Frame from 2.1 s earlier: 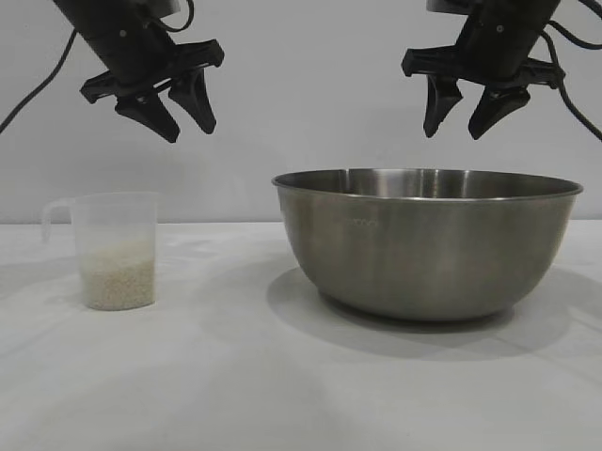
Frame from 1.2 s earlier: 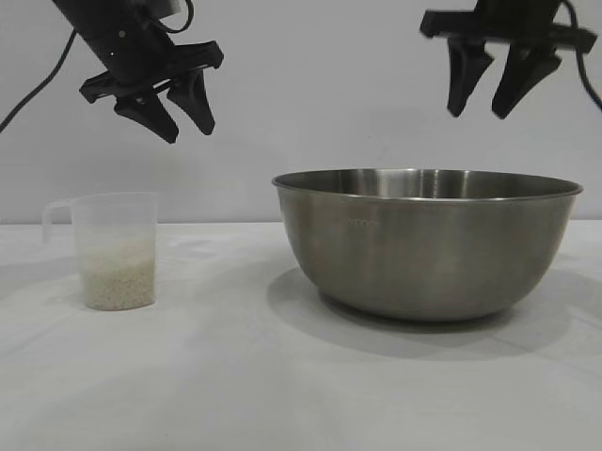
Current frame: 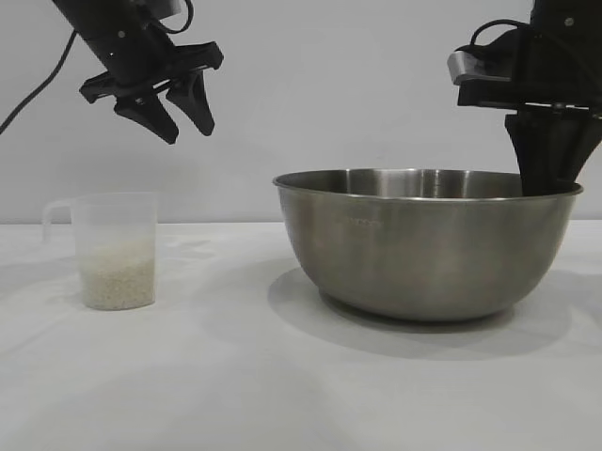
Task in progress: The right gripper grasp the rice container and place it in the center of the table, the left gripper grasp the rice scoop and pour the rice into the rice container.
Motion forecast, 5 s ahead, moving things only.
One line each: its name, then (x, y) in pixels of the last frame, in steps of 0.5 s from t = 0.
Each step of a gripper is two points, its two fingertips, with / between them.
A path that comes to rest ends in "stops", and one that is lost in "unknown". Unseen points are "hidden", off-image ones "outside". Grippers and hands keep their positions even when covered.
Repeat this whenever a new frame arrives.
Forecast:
stainless steel bowl: (426, 240) (357, 246) (348, 247) stops
left gripper: (173, 142)/(209, 133) (173, 142)/(209, 133) (173, 142)/(209, 133) (173, 141)/(209, 133) (174, 138)/(210, 130) (172, 131)/(208, 124) (174, 125)/(209, 117) (137, 36)/(166, 28) (121, 31)/(150, 25) outside (29, 35)/(67, 28)
right gripper: (543, 211)/(555, 211) (473, 213)/(483, 214) (430, 138)/(481, 144) (468, 136)/(522, 139) outside outside outside outside outside outside outside

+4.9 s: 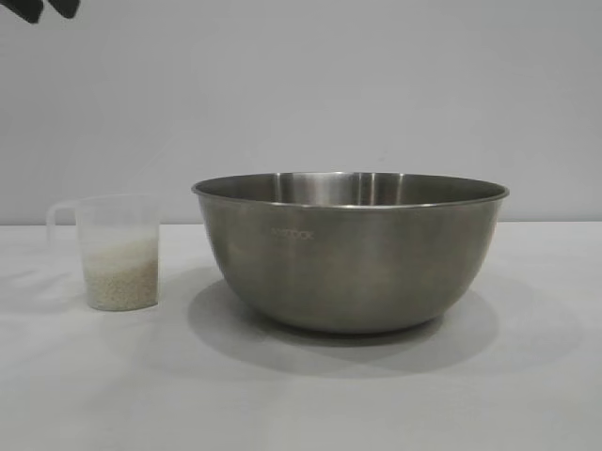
translucent plastic measuring cup: (113, 249) (113, 249) (113, 249) (113, 249) (113, 249) (113, 249) (114, 249) (124, 250) (134, 247) (168, 204) (223, 120)
left gripper: (36, 21)/(71, 16) (8, 82)/(52, 67) (0, 147)/(45, 136) (0, 219)/(30, 213) (4, 218)/(28, 233) (27, 203)/(48, 248) (50, 209)/(67, 254) (78, 213)/(89, 246) (102, 200)/(107, 228) (146, 155)/(143, 177) (208, 73)/(200, 83)

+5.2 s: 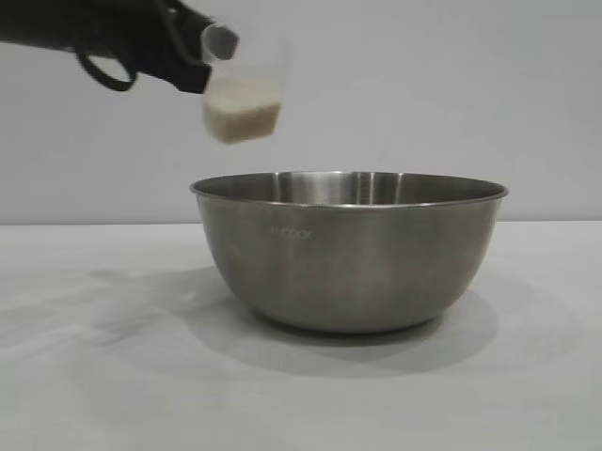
translucent plastic measuring cup: (245, 86) (295, 98) (299, 107) (300, 112) (301, 115) (301, 108) (252, 91) (203, 75) (113, 138) (87, 247) (87, 249)
left gripper: (232, 40)/(223, 45) (301, 38)/(292, 50) (317, 44)/(308, 57) (327, 48)/(320, 61) (335, 49)/(330, 62) (334, 40)/(328, 54) (266, 41)/(258, 53) (198, 41)/(189, 51) (104, 105)/(94, 116) (81, 214)/(70, 223) outside

